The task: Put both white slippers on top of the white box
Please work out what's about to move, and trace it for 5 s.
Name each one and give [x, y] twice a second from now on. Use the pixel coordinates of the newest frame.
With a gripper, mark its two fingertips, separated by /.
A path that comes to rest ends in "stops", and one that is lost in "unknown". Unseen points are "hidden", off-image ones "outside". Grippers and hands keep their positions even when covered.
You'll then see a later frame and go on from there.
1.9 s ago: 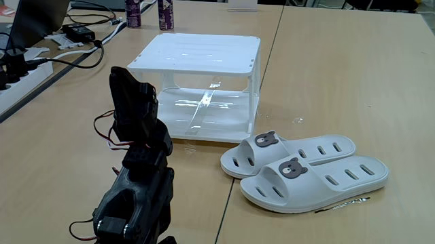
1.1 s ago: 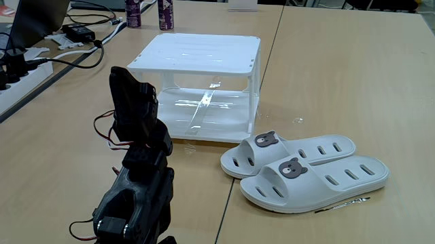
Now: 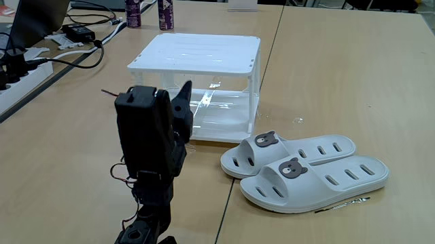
white slipper with bear: [288, 153] [288, 153] [288, 153] [291, 152] [302, 148] [304, 147] [306, 147] [309, 144] [321, 59] [199, 18] [140, 5]
white slipper with bear: [314, 183] [314, 183] [314, 183] [316, 183] [326, 182] stops
gripper: [191, 82]/[191, 82] [195, 133]/[195, 133] [232, 133]/[230, 142] [268, 132]/[265, 143] [291, 126]/[289, 137] [283, 120]/[280, 132] [299, 120]/[296, 132] [303, 121]/[303, 122] [310, 30]/[310, 31] outside outside

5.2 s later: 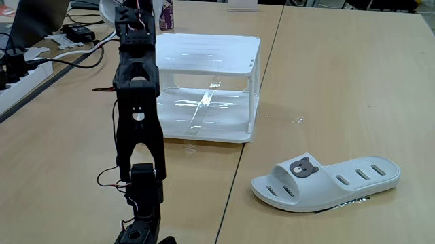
white slipper with bear: [133, 7] [156, 16] [160, 29] [164, 42] [163, 46] stops
gripper: outside outside [165, 12]/[165, 13] [165, 25]/[162, 41] [162, 12]/[159, 30] [160, 23]/[157, 42] [152, 2]/[151, 10] [162, 30]/[162, 30] [205, 112]/[205, 112] [272, 165]/[272, 165] [287, 163]/[283, 171]

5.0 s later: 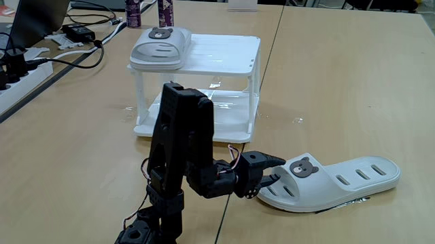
white slipper with bear: [326, 183] [326, 183] [326, 183] [327, 177] [328, 129] [330, 52] [267, 18] [246, 16] [231, 30] [230, 31] [224, 45]
gripper: [287, 163]/[283, 171] [311, 157]/[306, 171] [320, 157]/[315, 172] [318, 153]/[318, 153] [353, 119]/[353, 120] [332, 32]/[332, 32] outside outside [224, 10]/[224, 10] [224, 10]/[224, 10] [222, 14]/[220, 27]

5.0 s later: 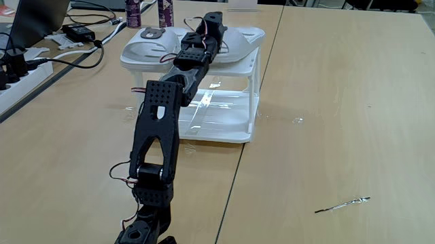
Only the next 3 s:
gripper: [222, 14]/[220, 27] [216, 23]/[213, 38] [205, 19]/[202, 35] outside [133, 44]/[133, 44] [116, 74]/[116, 74] [116, 74]/[116, 74]

